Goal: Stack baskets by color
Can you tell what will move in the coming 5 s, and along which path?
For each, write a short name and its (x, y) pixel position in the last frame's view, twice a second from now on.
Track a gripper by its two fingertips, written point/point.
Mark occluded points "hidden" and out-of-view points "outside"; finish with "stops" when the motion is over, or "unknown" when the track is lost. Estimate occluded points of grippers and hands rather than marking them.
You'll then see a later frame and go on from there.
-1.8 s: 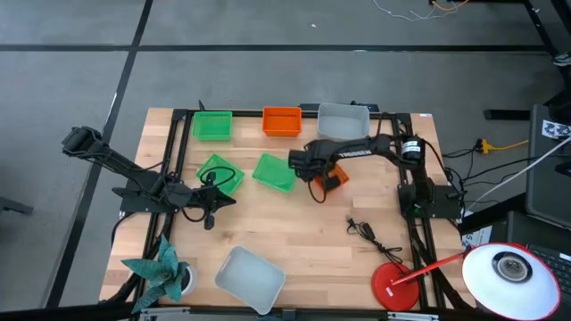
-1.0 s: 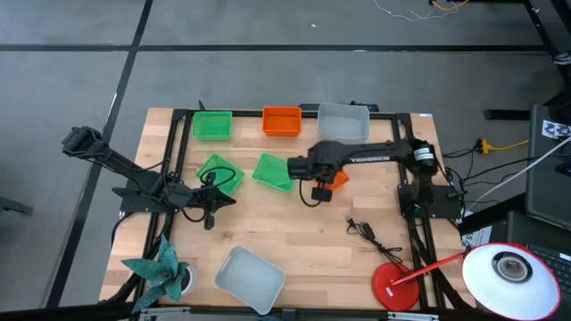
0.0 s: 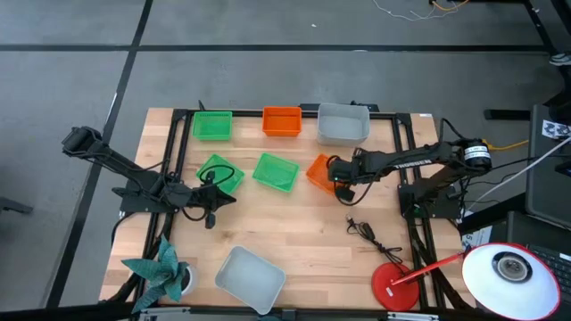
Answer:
orange basket: (327, 175) (333, 170) (333, 170) (333, 170) (333, 170) (333, 170) (333, 170) (333, 170) (321, 162) (305, 142) (288, 119)
robot's right gripper: (347, 174)/(347, 174) (350, 161)/(350, 161) (337, 163)/(337, 163) (339, 175)/(339, 175) (333, 182)/(336, 175) (328, 188)/(333, 177) (330, 187)/(334, 177) (329, 186)/(333, 176) (320, 182)/(320, 182) (293, 146)/(293, 146) (279, 113)/(279, 113)

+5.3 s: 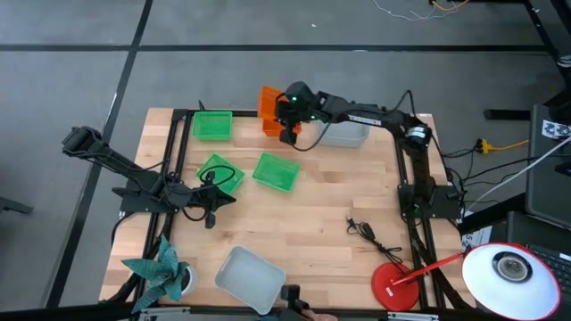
orange basket: (277, 105) (283, 109) (284, 111) (283, 116) stops
gray basket: (250, 279) (250, 279) (250, 279) (250, 279) (250, 279) (250, 279) (250, 279) (261, 269) (279, 252) (292, 241) (292, 241)
robot's left gripper: (237, 200)/(237, 200) (237, 200)/(237, 200) (237, 200)/(237, 200) (237, 200)/(237, 200) (236, 200)/(236, 200) (239, 205)/(239, 205) (238, 244)/(238, 244) (255, 253)/(255, 253) (294, 220)/(294, 220) (252, 237)/(252, 237) (247, 267)/(247, 267)
robot's right gripper: (275, 120)/(275, 120) (280, 123)/(280, 123) (280, 125)/(280, 124) (283, 124)/(284, 121) (289, 153)/(290, 149) (309, 165)/(309, 161) (354, 110)/(357, 106) (393, 99)/(398, 96) (390, 113)/(395, 110) stops

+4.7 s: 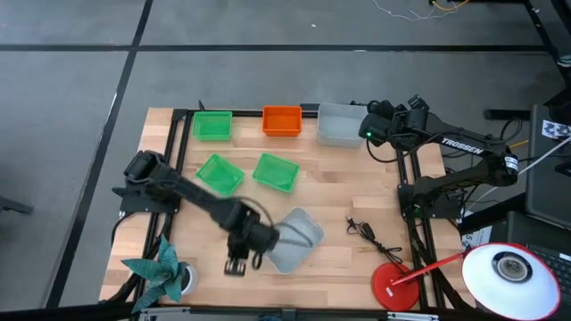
gray basket: (292, 241) (295, 239) (318, 226) (324, 218) (326, 218) (330, 197) (336, 176) stops
robot's left gripper: (242, 259)/(242, 259) (248, 274)/(248, 274) (290, 224)/(290, 224) (299, 222)/(299, 222) (316, 251)/(316, 251) (330, 226)/(330, 226) (332, 204)/(332, 204) (272, 177)/(272, 177) (223, 167)/(223, 167) (216, 178)/(216, 178) (224, 178)/(224, 178)
robot's right gripper: (391, 113)/(395, 109) (391, 113)/(395, 109) (390, 113)/(395, 110) (390, 114)/(395, 111) (388, 117)/(392, 114) (388, 117)/(392, 114) (388, 117)/(392, 114) (381, 120)/(385, 117) (358, 120)/(362, 117) (347, 129)/(350, 126) (341, 136)/(344, 132)

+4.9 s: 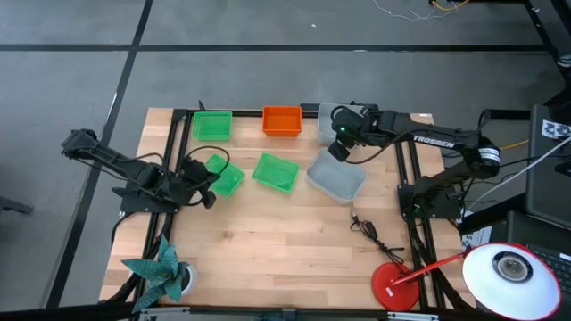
gray basket: (336, 176) (336, 176) (336, 176) (336, 176) (336, 176) (337, 175) (338, 174) (338, 174) (338, 174) (329, 173) (329, 142)
robot's left gripper: (222, 176)/(222, 176) (232, 184)/(232, 184) (234, 185)/(234, 185) (231, 193)/(231, 193) (223, 185)/(223, 185) (223, 186)/(223, 186) (223, 187)/(223, 187) (224, 189)/(224, 189) stops
robot's right gripper: (341, 134)/(344, 131) (340, 136)/(343, 133) (340, 137)/(343, 134) (343, 139)/(346, 136) (336, 148)/(338, 145) (341, 165)/(346, 160) (339, 168)/(346, 161) (339, 160)/(345, 152) (345, 166)/(352, 159) (339, 169)/(340, 168) (333, 132)/(334, 132)

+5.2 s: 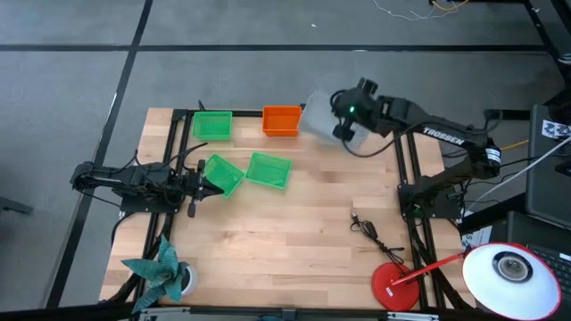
gray basket: (333, 122) (345, 111) (344, 117) (342, 123) (340, 126) (338, 128) (338, 128) (339, 127) (342, 122) stops
robot's right gripper: (342, 105)/(342, 104) (352, 91)/(352, 91) (350, 102)/(350, 102) (346, 108)/(346, 108) (343, 112)/(343, 110) (342, 110)/(344, 103) (321, 148)/(321, 143) (326, 162)/(328, 155) (335, 154)/(338, 146) (333, 152)/(336, 145) (308, 178)/(308, 172)

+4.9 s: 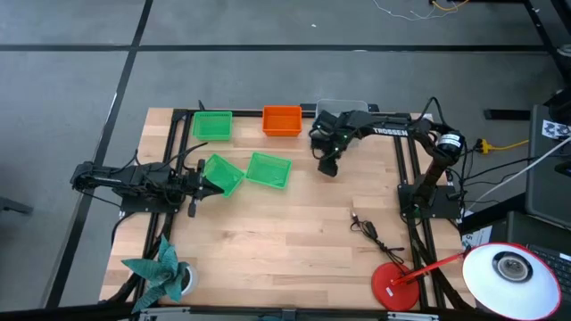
green basket: (219, 175) (219, 175) (219, 175) (219, 175) (219, 175) (219, 175) (219, 175) (219, 175) (219, 169) (217, 159) (214, 119)
robot's left gripper: (224, 191)/(224, 191) (224, 191)/(224, 191) (224, 191)/(224, 192) (224, 191)/(224, 191) (226, 182)/(226, 183) (225, 175)/(226, 181) (225, 187)/(225, 191) (221, 187)/(220, 192) (222, 190)/(221, 195) (216, 189)/(216, 189) (222, 137)/(222, 137)
robot's right gripper: (320, 171)/(322, 165) (281, 170)/(282, 161) (277, 164)/(279, 156) (276, 159)/(279, 152) (305, 141)/(309, 133) (363, 139)/(370, 133) (354, 158)/(360, 152) (348, 160)/(354, 154) stops

